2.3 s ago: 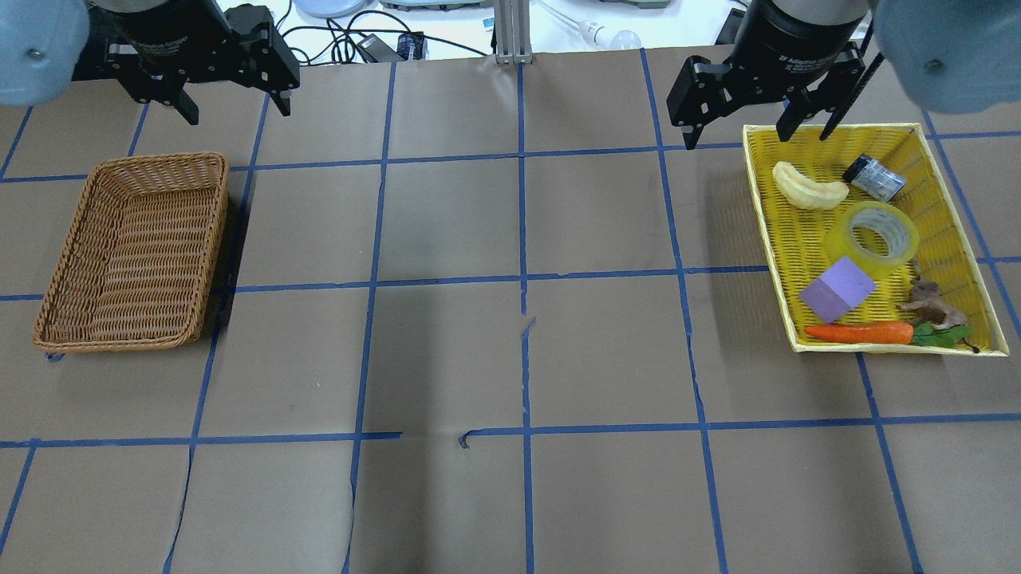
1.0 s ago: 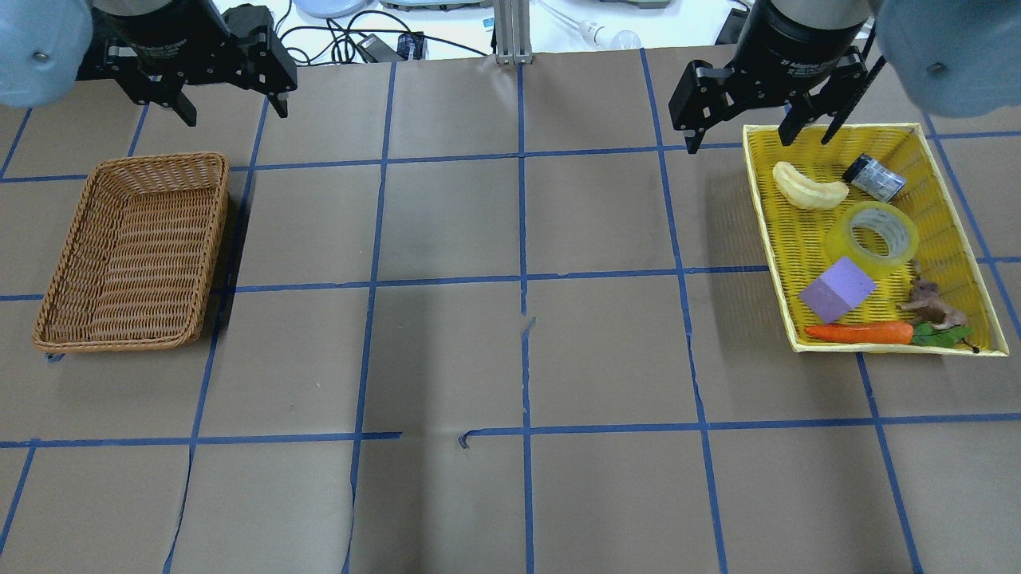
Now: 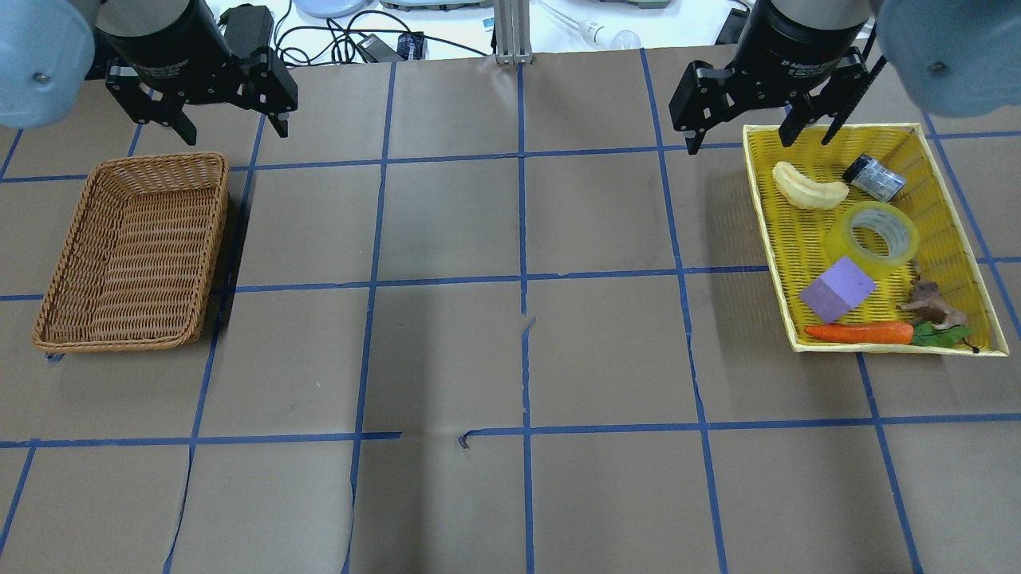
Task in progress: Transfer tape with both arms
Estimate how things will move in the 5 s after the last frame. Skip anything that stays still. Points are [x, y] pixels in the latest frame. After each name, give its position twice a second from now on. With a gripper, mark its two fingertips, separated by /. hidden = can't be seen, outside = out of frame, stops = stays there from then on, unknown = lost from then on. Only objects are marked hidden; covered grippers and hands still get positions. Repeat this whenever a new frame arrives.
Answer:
robot's left gripper: [197, 137]/[280, 129] [191, 157]/[276, 149] [157, 148]/[249, 143] [160, 150]/[253, 147] [158, 154]/[252, 151] [161, 163]/[254, 160] [165, 177]/[258, 174] [167, 181]/[260, 178] [179, 186]/[270, 181] [189, 188]/[278, 181] [180, 187]/[271, 180]
robot's right gripper: [694, 146]/[780, 140] [694, 150]/[780, 143] [696, 151]/[782, 143] [725, 140]/[813, 134] [809, 129]/[890, 117] [890, 162]/[946, 134] [901, 206]/[941, 172] [890, 225]/[925, 195] [886, 234]/[911, 215] [893, 229]/[903, 223] [906, 212]/[915, 206]

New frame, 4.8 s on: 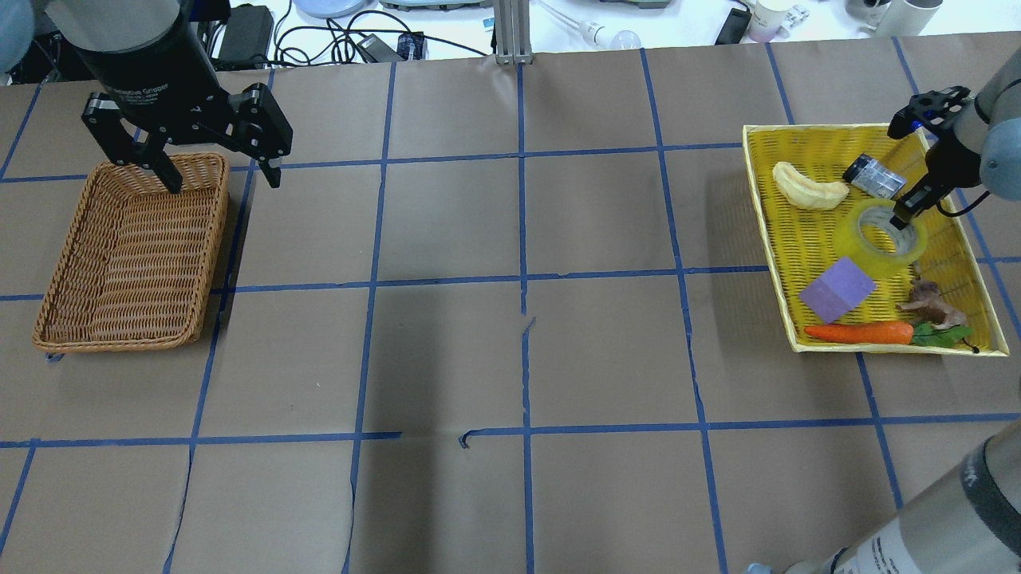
yellow tape roll: [882, 238] [885, 207] [824, 177] [710, 196] [579, 232] [534, 284] [519, 338] [528, 336] stops
robot's left gripper: [183, 188]/[273, 181] [186, 182]/[275, 175] [195, 176]/[281, 168] [192, 202]/[276, 193] [195, 204]/[278, 196] [192, 205]/[275, 196] [189, 206]/[272, 197] [196, 197]/[277, 185] [292, 186]/[365, 177] [425, 239]/[487, 230] [460, 308]/[519, 302]
robot's right gripper: [900, 221]/[909, 215] [911, 192]/[920, 185] [859, 156]/[869, 150] [726, 162]/[738, 158] [595, 211]/[609, 209] [544, 288]/[558, 286] [545, 328]/[558, 325] [529, 313]/[573, 305] [581, 240]/[649, 233] [661, 197]/[742, 193] [677, 170]/[765, 163]

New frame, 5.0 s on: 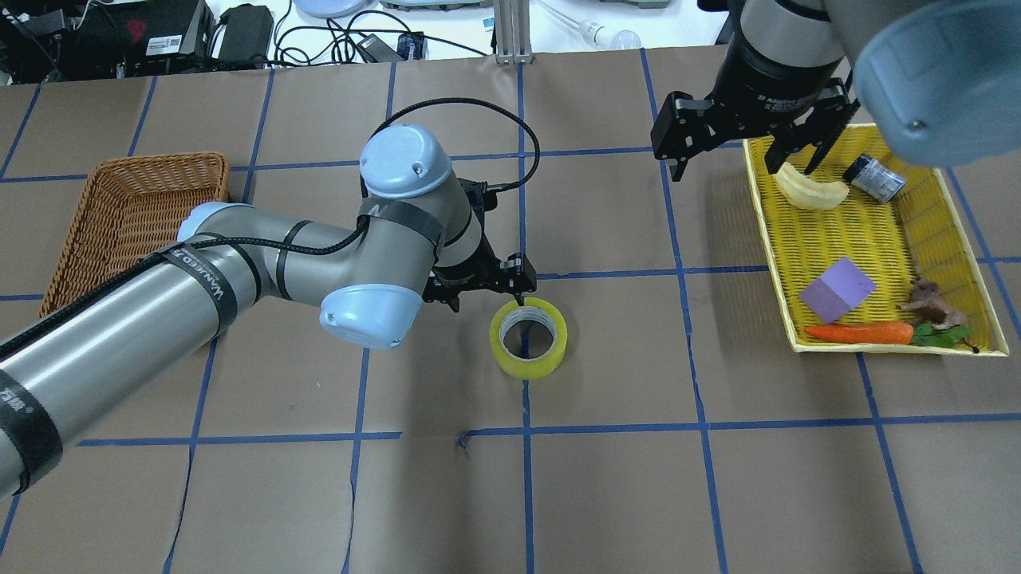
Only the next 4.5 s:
yellow tape roll: [528, 336] [532, 337] [536, 337] [512, 299] [357, 223] [176, 194] [102, 223] [126, 253] stops
robot's left gripper: [459, 304]/[518, 297] [473, 331]/[528, 326] [494, 339]/[516, 337] [480, 303]/[493, 302] [324, 221]/[338, 220] [132, 189]/[147, 188] [56, 221]/[71, 220] [36, 216]/[88, 212] [37, 173]/[113, 165] [184, 157]/[263, 148]

